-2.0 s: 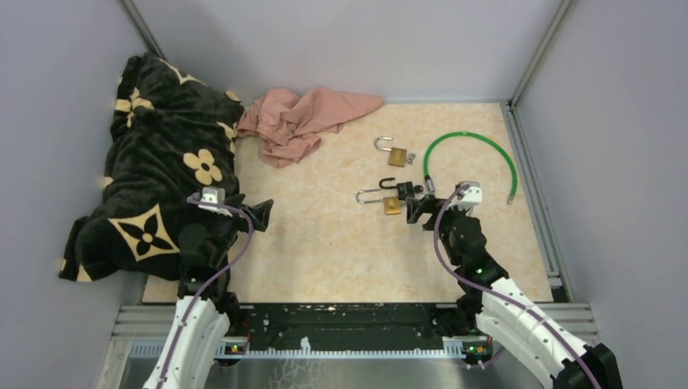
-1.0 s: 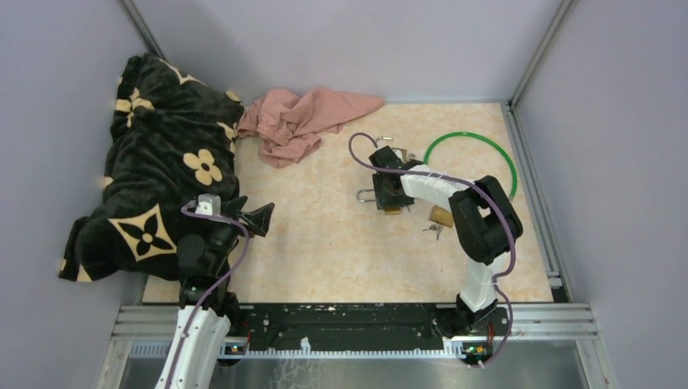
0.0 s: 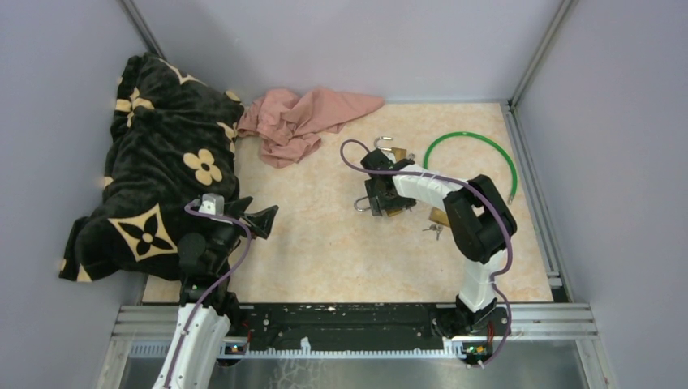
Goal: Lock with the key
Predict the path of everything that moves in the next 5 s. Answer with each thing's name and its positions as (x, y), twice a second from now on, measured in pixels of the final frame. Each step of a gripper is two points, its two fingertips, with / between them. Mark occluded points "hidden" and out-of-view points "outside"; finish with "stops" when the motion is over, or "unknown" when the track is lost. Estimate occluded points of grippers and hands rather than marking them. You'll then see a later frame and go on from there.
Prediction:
long-shackle brass padlock: (383, 205) (382, 204) (381, 207) (371, 225) (366, 231) (358, 228) (343, 222) (338, 230) (338, 236) (340, 236) (344, 232)
small silver keys: (407, 208) (407, 208) hidden hidden hidden hidden (368, 213) (364, 222) hidden hidden hidden
robot's left gripper: (251, 197)/(275, 205) (252, 197)/(276, 205) (281, 206)/(298, 222) (345, 219)/(344, 249) (353, 227)/(353, 237) (349, 229)/(349, 229) (324, 219)/(324, 219) (320, 237)/(320, 237) (320, 237)/(320, 237) (324, 239)/(324, 239) (333, 233)/(333, 233)
robot's right gripper: (382, 213)/(405, 207) (382, 213)/(402, 210) (387, 212)/(397, 209) (378, 233)/(389, 231) (373, 240)/(384, 238) (367, 237)/(386, 231) (363, 239)/(377, 219) (347, 236)/(350, 216) (344, 241)/(344, 236) stops

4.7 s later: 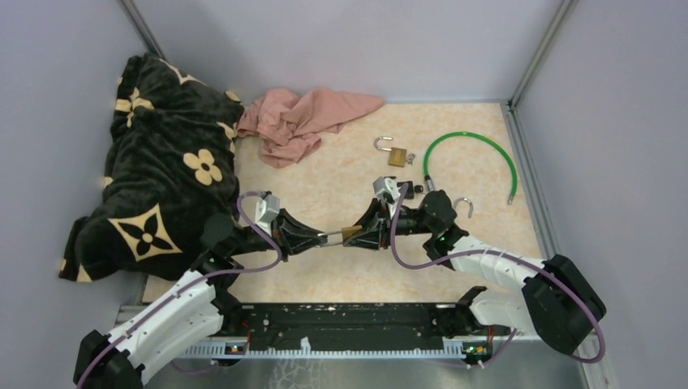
long-shackle brass padlock: (342, 235) (346, 230) (348, 223) (344, 227) (333, 239) (334, 244) (334, 245) (330, 247) (316, 238) (299, 239) (296, 240)
small silver keys: hidden hidden hidden hidden (358, 238) (359, 243) (359, 245) (359, 249) (362, 234) (341, 226) (323, 234)
robot's left gripper: (328, 238)/(328, 238) (336, 230)/(336, 230) (342, 220)/(342, 220) (333, 219)/(333, 219) (322, 235)/(322, 235) (323, 240)/(323, 240) (323, 240)/(323, 240) (321, 242)/(321, 242) (307, 232)/(307, 232) (290, 232)/(290, 232) (270, 238)/(288, 224)
robot's right gripper: (341, 241)/(341, 236) (341, 236)/(341, 232) (341, 227)/(341, 223) (344, 236)/(348, 211) (355, 238)/(358, 218) (352, 246)/(353, 237) (351, 245)/(351, 242) (352, 245)/(352, 244) (362, 231)/(362, 230) (339, 230)/(339, 229) (320, 232)/(321, 232)

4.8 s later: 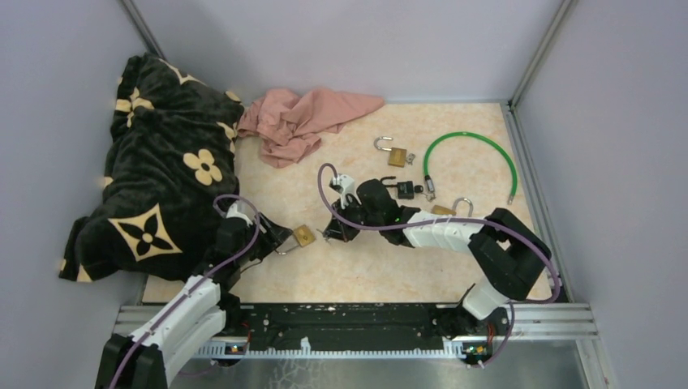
black padlock: (399, 188) (399, 188) (399, 188) hidden (399, 188) (398, 185) (360, 217) (344, 229) (342, 228) stops
black-headed key: (417, 189) (417, 189) (417, 189) hidden hidden hidden hidden hidden hidden (359, 225) (360, 225)
robot's left gripper: (277, 239)/(290, 229) (257, 221)/(277, 209) (252, 208)/(273, 200) (258, 197)/(281, 199) (262, 197)/(284, 201) (267, 196)/(289, 205) (311, 216)/(316, 246) (324, 228)/(326, 244) (328, 233)/(328, 233) (326, 225)/(326, 225) (324, 223)/(324, 223)
robot's right gripper: (323, 234)/(324, 233) (318, 231)/(318, 230) (318, 226)/(342, 214) (392, 200)/(418, 196) (398, 195)/(420, 193) (401, 191)/(414, 190) (375, 215)/(388, 211) (345, 236)/(355, 231) (343, 235)/(354, 229) (354, 238)/(366, 218) (347, 234)/(348, 216)

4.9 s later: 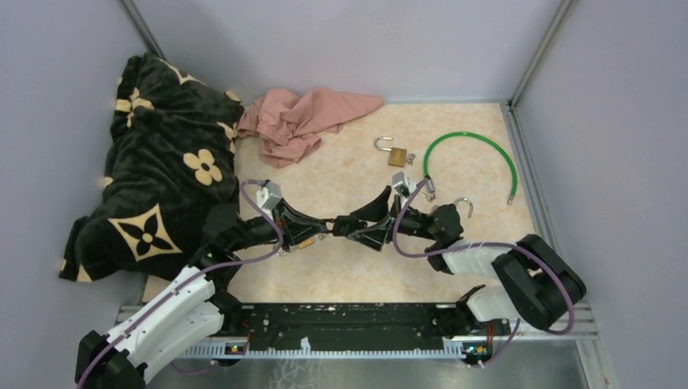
black padlock: (339, 226) (337, 225) (334, 218) (329, 200) (329, 185) (330, 175) (332, 167) (338, 166) (345, 166) (345, 191) (344, 204)
robot's left gripper: (325, 223)/(325, 223) (323, 223)/(323, 223) (322, 217)/(322, 217) (317, 196)/(317, 196) (319, 185)/(319, 185) (321, 175)/(321, 175) (324, 167)/(324, 167) (333, 169)/(333, 169) (339, 170)/(339, 170) (346, 199)/(346, 199) (341, 209)/(341, 209)
robot's right gripper: (348, 234)/(349, 214) (338, 232)/(337, 227) (333, 223)/(333, 215) (324, 204)/(324, 194) (322, 191)/(324, 182) (319, 180)/(321, 170) (319, 172)/(321, 161) (326, 174)/(327, 161) (331, 174)/(332, 162) (337, 200)/(337, 188) (339, 210)/(339, 199)

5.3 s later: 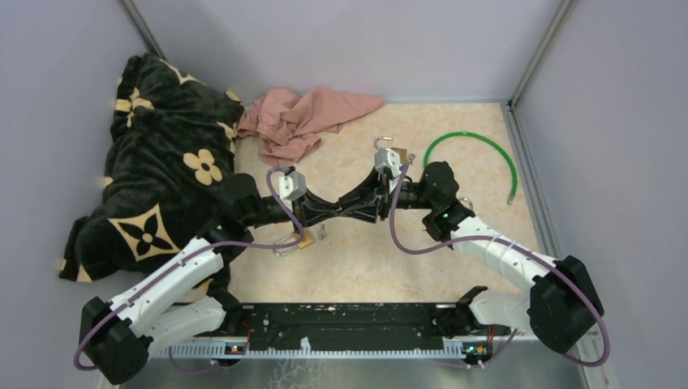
black padlock: (343, 207) (341, 209) (336, 221) (331, 235) (328, 236) (325, 233) (322, 232) (333, 256) (332, 268) stops
black-headed key: hidden hidden hidden (352, 229) (349, 229) (355, 221) (369, 199) (364, 230) (368, 250) stops
robot's left gripper: (342, 212)/(342, 212) (342, 210)/(342, 210) (334, 224)/(334, 224) (322, 239)/(322, 239) (322, 241)/(322, 241) (320, 237)/(320, 237) (314, 230)/(314, 230) (325, 274)/(325, 274) (311, 262)/(328, 268) (292, 229)/(314, 233) (286, 201)/(308, 226)
robot's right gripper: (337, 212)/(337, 201) (335, 209)/(335, 200) (333, 231)/(334, 199) (355, 237)/(357, 215) (349, 235)/(349, 226) (358, 222)/(358, 221) (373, 194)/(374, 193) (371, 240)/(372, 240) (369, 254)/(370, 254) (371, 238)/(398, 236) (436, 209)/(467, 216)

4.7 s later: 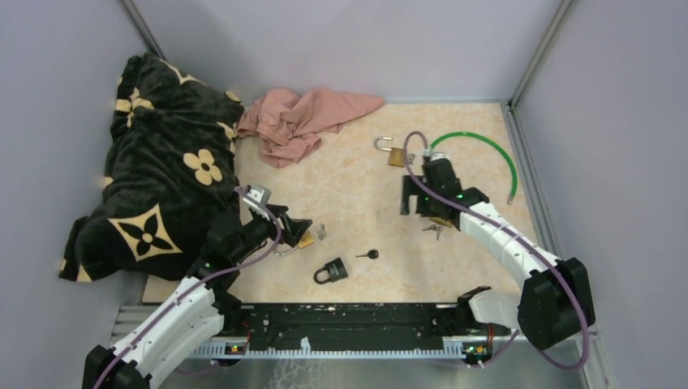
large brass padlock with keys: (448, 214) (448, 214) (449, 213) (421, 223) (374, 244) (355, 254) (342, 259) (343, 242) (349, 232) stops
robot's left gripper: (288, 207)/(310, 219) (291, 206)/(307, 236) (289, 199)/(306, 229) (297, 208)/(308, 227) (321, 227)/(320, 256) (338, 235)/(333, 255) (336, 243)/(336, 243) (332, 235)/(332, 235) (337, 225)/(337, 225) (338, 233)/(338, 233) (337, 235)/(337, 235)
robot's right gripper: (403, 208)/(434, 209) (434, 214)/(463, 221) (433, 216)/(458, 221) (422, 223)/(441, 223) (366, 255)/(379, 245) (347, 271)/(353, 256) (345, 272)/(350, 255) (342, 259)/(353, 232) (354, 246)/(363, 217) (350, 238)/(352, 230) (347, 239)/(348, 235)

